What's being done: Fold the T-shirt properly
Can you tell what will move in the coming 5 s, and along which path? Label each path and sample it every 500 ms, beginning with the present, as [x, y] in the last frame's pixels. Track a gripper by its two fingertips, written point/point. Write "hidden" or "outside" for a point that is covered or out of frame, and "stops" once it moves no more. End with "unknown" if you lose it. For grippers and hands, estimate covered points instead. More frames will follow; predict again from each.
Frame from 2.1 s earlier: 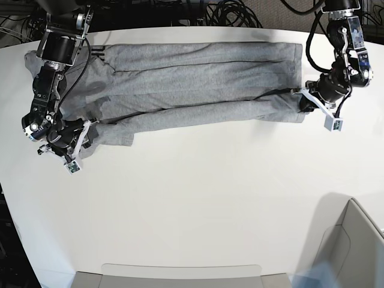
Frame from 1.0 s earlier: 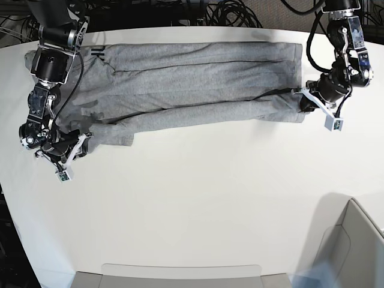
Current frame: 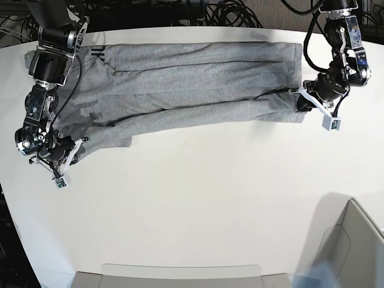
grey T-shirt: [161, 88] [160, 88] [161, 86] [162, 85] [163, 83] [162, 82] [163, 82] [164, 82] [163, 82] [162, 83] [168, 83]
robot's left gripper: [297, 103]/[296, 102] [296, 102]/[295, 102] [295, 98]/[294, 97] [295, 93]/[294, 93] [295, 89]/[294, 89] [295, 92]/[294, 91] [294, 75]/[293, 75] [298, 79]/[288, 77] [290, 70]/[281, 69] [288, 67]/[279, 66] [301, 68]/[291, 68]
robot's right gripper: [73, 161]/[72, 161] [65, 159]/[64, 159] [41, 147]/[40, 148] [38, 125]/[37, 125] [37, 111]/[36, 112] [34, 109]/[33, 109] [37, 100]/[37, 100] [43, 97]/[36, 100] [49, 98]/[43, 102] [55, 96]/[49, 100] [56, 95]/[50, 99]

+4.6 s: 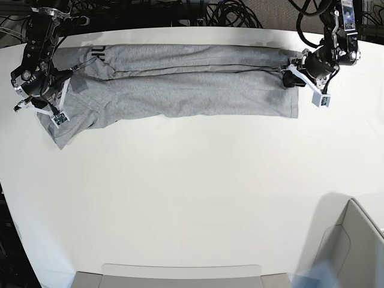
grey T-shirt: [162, 83] [170, 82] [176, 82] [176, 82] [176, 82] [184, 84] [196, 89] [185, 90] [174, 89] stops
robot's left gripper: [289, 67]/[279, 65] [306, 68]/[297, 69] [307, 75]/[296, 75] [310, 70]/[300, 71] [296, 64]/[287, 65] [317, 78]/[315, 79] [335, 96]/[332, 96] [296, 99]/[294, 98] [240, 99]/[237, 98] [231, 94]/[227, 93] [234, 101]/[225, 101]
robot's right gripper: [56, 95]/[49, 98] [56, 95]/[50, 99] [56, 95]/[50, 99] [56, 95]/[50, 99] [56, 95]/[49, 99] [55, 97]/[49, 101] [60, 100]/[54, 103] [65, 104]/[58, 107] stops

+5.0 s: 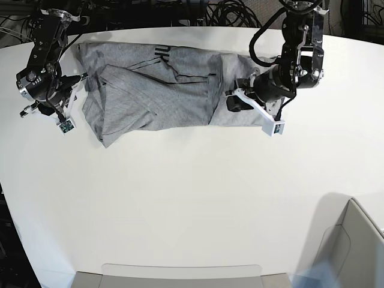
grey T-shirt: [173, 89] [173, 89] [173, 89] [174, 89] [176, 89] [178, 89] [181, 92] [150, 99] [144, 96] [159, 97] [180, 98]
robot's left gripper: [234, 101]/[225, 101] [214, 77]/[209, 77] [217, 82]/[212, 82] [218, 82]/[213, 82] [218, 82]/[213, 82] [219, 81]/[214, 80] [219, 80]/[214, 80] [217, 79]/[213, 78] [244, 80]/[239, 80] [283, 79]/[278, 80] [289, 77]/[285, 79]
robot's right gripper: [65, 104]/[58, 107] [67, 113]/[60, 116] [71, 112]/[62, 114] [86, 92]/[79, 92] [95, 92]/[89, 91] [120, 92]/[115, 92] [135, 98]/[134, 98] [77, 108]/[75, 108] [63, 106]/[62, 106] [127, 114]/[125, 115] [200, 110]/[198, 111]

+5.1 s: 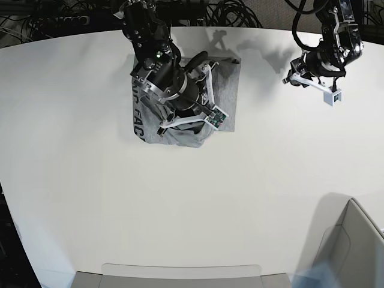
robot's left gripper: [289, 77]/[284, 79] [289, 77]/[284, 79] [289, 77]/[284, 79] [288, 77]/[283, 79] [287, 76]/[283, 78] [287, 76]/[283, 77] [287, 75]/[283, 76] [288, 75]/[283, 77] [285, 74]/[280, 76] [283, 73]/[279, 75] [281, 74]/[277, 76]
robot's right gripper: [202, 115]/[201, 116] [222, 107]/[217, 112] [245, 109]/[237, 117] [199, 89]/[193, 95] [195, 90]/[188, 97] [212, 77]/[206, 84] [232, 71]/[226, 76] [213, 55]/[196, 74] [213, 58]/[192, 81] [214, 66]/[193, 87] [203, 78]/[182, 96]

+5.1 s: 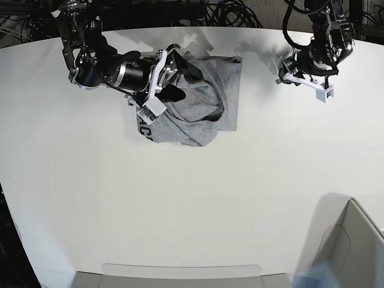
robot's left gripper: [281, 74]/[277, 76] [281, 74]/[277, 76] [281, 72]/[277, 74] [281, 70]/[277, 72] [281, 70]/[277, 72] [281, 70]/[277, 72] [278, 70]/[273, 71] [274, 69]/[270, 71] [270, 69]/[266, 71] [267, 69]/[263, 71] [260, 68]/[256, 71]
robot's right gripper: [199, 80]/[183, 94] [195, 84]/[186, 92] [213, 58]/[204, 69] [220, 51]/[210, 62] [217, 82]/[205, 91] [219, 70]/[207, 79] [216, 63]/[204, 71] [204, 51]/[195, 58] [192, 74]/[191, 75] [203, 77]/[203, 77] [224, 70]/[224, 71]

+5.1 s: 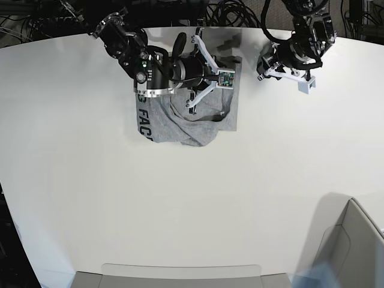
grey T-shirt: [186, 98] [187, 97] [187, 96] [189, 96] [190, 97] [192, 98] [191, 97] [191, 99] [197, 103] [209, 112] [209, 112]
robot's left gripper: [261, 69]/[257, 71] [258, 68]/[254, 70] [258, 67]/[255, 70] [259, 69]/[256, 71] [260, 69]/[256, 71] [260, 67]/[256, 70] [264, 93]/[263, 94] [202, 89]/[202, 89] [227, 87]/[227, 87] [231, 142]/[231, 142] [211, 94]/[211, 94]
robot's right gripper: [225, 70]/[225, 71] [240, 66]/[240, 67] [241, 80]/[240, 96] [192, 120]/[187, 133] [218, 121]/[212, 133] [238, 123]/[234, 135] [169, 176]/[169, 176] [104, 121]/[104, 121] [143, 89]/[143, 89] [191, 89]/[191, 89] [133, 121]/[133, 122]

